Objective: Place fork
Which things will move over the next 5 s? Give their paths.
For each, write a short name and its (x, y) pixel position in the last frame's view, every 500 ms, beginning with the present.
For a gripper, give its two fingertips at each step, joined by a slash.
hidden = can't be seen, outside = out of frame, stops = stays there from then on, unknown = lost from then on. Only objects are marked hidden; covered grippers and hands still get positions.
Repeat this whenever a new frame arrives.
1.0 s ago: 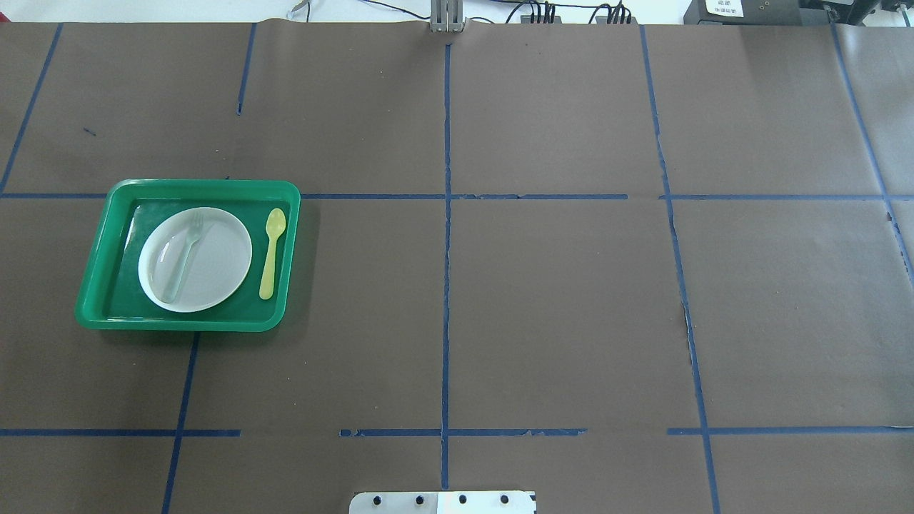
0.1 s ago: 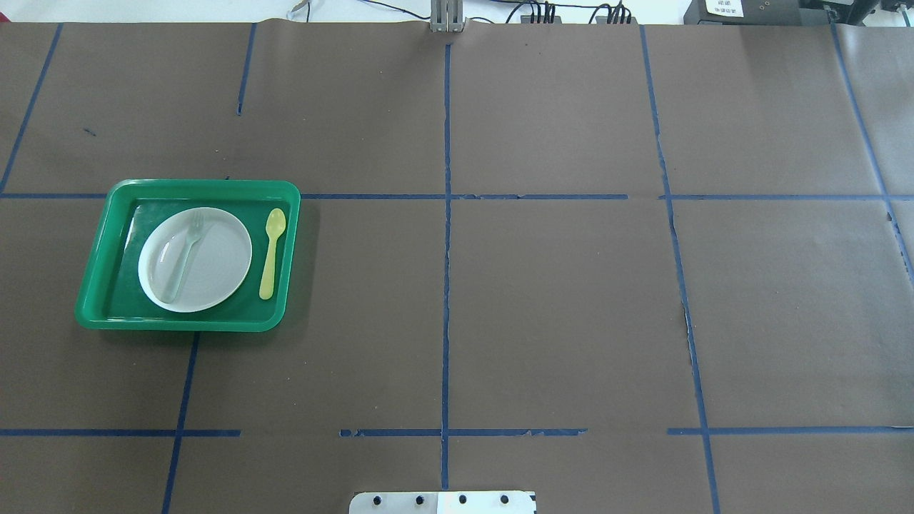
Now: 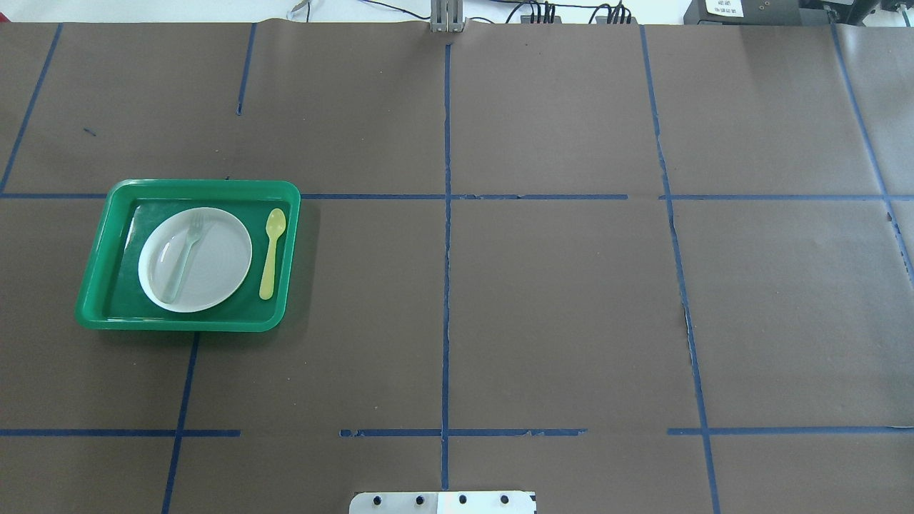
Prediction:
pale plastic fork: (186, 257) (186, 257) (186, 257) (186, 257) (186, 257) (186, 257) (185, 257) (184, 257) (178, 256) (161, 245) (144, 235)
robot's left gripper: outside outside/(41, 187) (92, 214)/(148, 225) (129, 244)/(178, 255) (143, 257)/(189, 268) (149, 264)/(190, 275) (151, 268)/(190, 278) (162, 273)/(181, 278) (165, 274)/(178, 278) (172, 287)/(184, 290) (123, 249)/(136, 249)

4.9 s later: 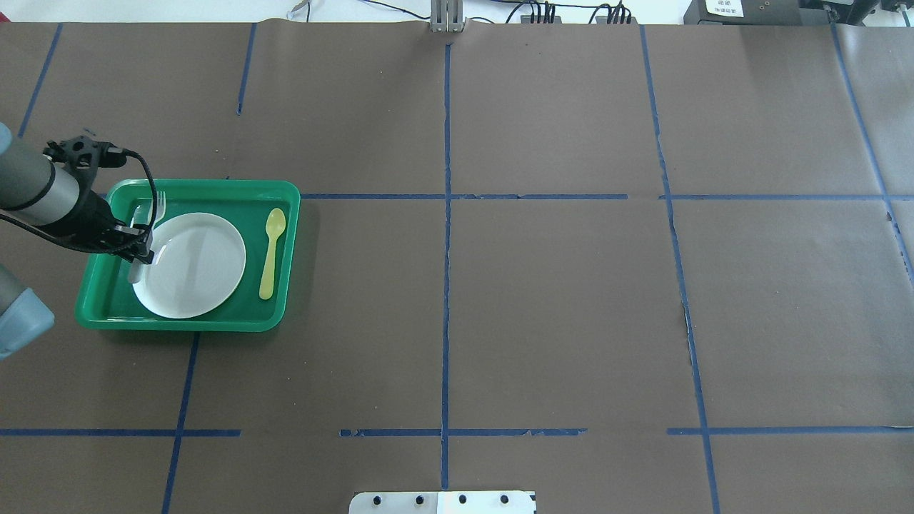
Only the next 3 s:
pale plastic fork: (147, 236) (125, 229) (112, 226) (120, 232) (128, 237) stops
robot's left gripper: (133, 257)/(146, 258) (101, 239)/(115, 239) (97, 244)/(110, 243) (98, 247)/(114, 247) (76, 246)/(125, 246) outside/(44, 225) outside

